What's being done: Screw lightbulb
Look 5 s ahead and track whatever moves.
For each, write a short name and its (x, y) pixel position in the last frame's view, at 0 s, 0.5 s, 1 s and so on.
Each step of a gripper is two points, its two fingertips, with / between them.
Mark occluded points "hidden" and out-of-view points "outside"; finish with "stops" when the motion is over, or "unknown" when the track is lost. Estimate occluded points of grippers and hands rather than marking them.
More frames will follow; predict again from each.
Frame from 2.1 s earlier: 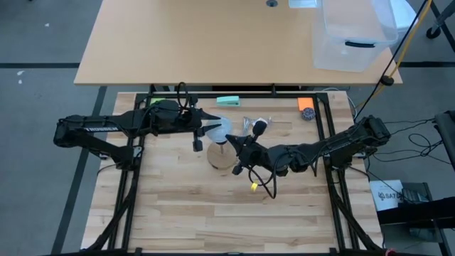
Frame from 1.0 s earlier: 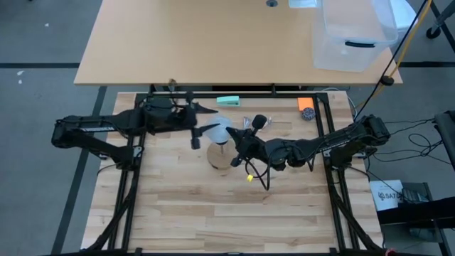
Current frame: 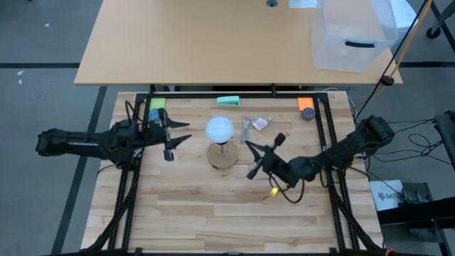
robot's left gripper: (190, 124)/(192, 135) (196, 126)/(198, 136) (196, 123)/(198, 133) (197, 125)/(198, 135) (198, 130)/(198, 130) (201, 134)/(201, 134) (208, 134)/(208, 134) (207, 125)/(207, 125) (207, 128)/(207, 128) (200, 125)/(200, 125) (202, 132)/(202, 132)
robot's right gripper: (246, 140)/(246, 140) (241, 127)/(241, 127) (241, 124)/(241, 124) (238, 122)/(238, 122) (237, 123)/(237, 123) (236, 123)/(236, 123) (234, 122)/(234, 122) (233, 126)/(233, 126) (232, 132)/(232, 132) (237, 122)/(237, 122) (233, 118)/(233, 118)

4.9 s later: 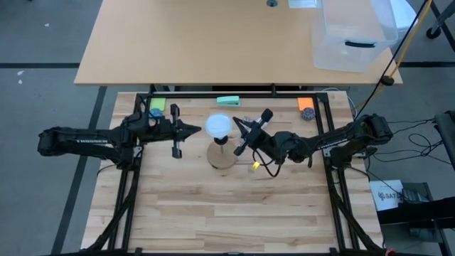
robot's left gripper: (201, 129)/(201, 129) (204, 131)/(204, 131) (204, 127)/(204, 127) (204, 130)/(204, 130) (198, 131)/(198, 131) (205, 134)/(205, 134) (205, 130)/(205, 130) (201, 138)/(201, 138) (207, 148)/(207, 148) (211, 144)/(211, 144) (209, 142)/(209, 142)
robot's right gripper: (234, 117)/(234, 117) (232, 122)/(232, 122) (232, 127)/(232, 127) (234, 132)/(234, 132) (235, 126)/(235, 126) stops

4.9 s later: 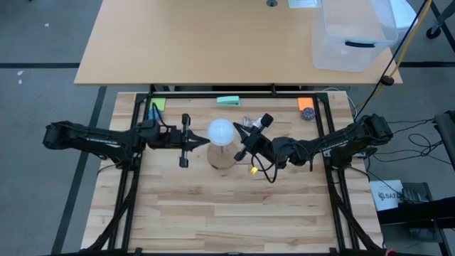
robot's left gripper: (210, 141)/(210, 141) (205, 145)/(205, 145) (210, 135)/(210, 135) (216, 130)/(216, 130) (217, 126)/(217, 126) (216, 122)/(216, 122) (216, 118)/(216, 118) (216, 121)/(216, 121) (216, 121)/(216, 121) (217, 120)/(217, 120) (213, 119)/(213, 119)

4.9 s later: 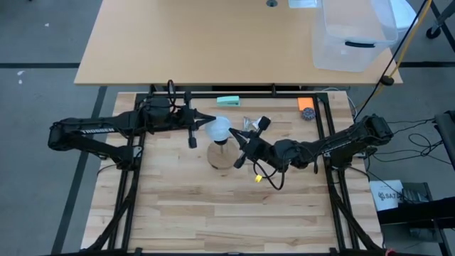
robot's left gripper: (214, 119)/(214, 119) (212, 120)/(212, 120) (199, 129)/(199, 129) (204, 129)/(204, 129) (206, 126)/(206, 126) (205, 123)/(205, 123) (200, 117)/(200, 117) (203, 134)/(203, 134) (206, 129)/(206, 129) (205, 122)/(205, 122) (202, 119)/(202, 119)
robot's right gripper: (230, 128)/(230, 128) (234, 124)/(234, 124) (238, 121)/(238, 121) (234, 123)/(234, 123) (234, 123)/(234, 123) (233, 129)/(233, 129) (237, 133)/(237, 133) (237, 118)/(237, 118) (234, 120)/(234, 120) (232, 127)/(232, 127) (232, 139)/(232, 139)

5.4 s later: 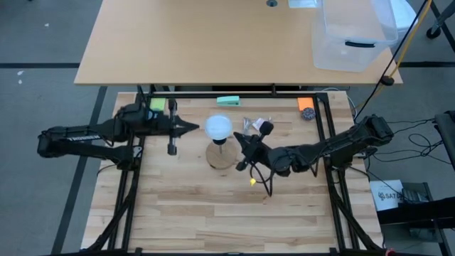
robot's left gripper: (198, 127)/(198, 127) (205, 130)/(205, 130) (204, 122)/(204, 122) (202, 118)/(202, 118) (200, 131)/(200, 131) (203, 129)/(203, 129) (202, 121)/(202, 121) (201, 118)/(201, 118) (200, 129)/(200, 129) (204, 127)/(204, 127) (203, 120)/(203, 120)
robot's right gripper: (234, 133)/(234, 133) (234, 121)/(234, 121) (232, 128)/(232, 128) (232, 137)/(232, 137) (235, 121)/(235, 121) (231, 121)/(231, 121) (229, 134)/(229, 134) (229, 143)/(229, 143) (236, 126)/(236, 126) (232, 121)/(232, 121) (230, 133)/(230, 133)

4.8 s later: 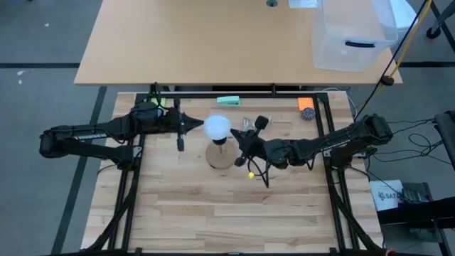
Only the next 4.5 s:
robot's left gripper: (203, 123)/(203, 123) (201, 116)/(201, 116) (200, 133)/(200, 133) (205, 134)/(205, 134) (205, 126)/(205, 126) (203, 120)/(203, 120) (199, 126)/(199, 126) (204, 126)/(204, 126) (203, 122)/(203, 122) (200, 115)/(200, 115)
robot's right gripper: (230, 129)/(230, 129) (231, 137)/(231, 137) (234, 122)/(234, 122) (230, 118)/(230, 118) (229, 123)/(229, 123) (228, 135)/(228, 135) (230, 126)/(230, 126) (231, 116)/(231, 116) (229, 125)/(229, 125) (227, 137)/(227, 137)

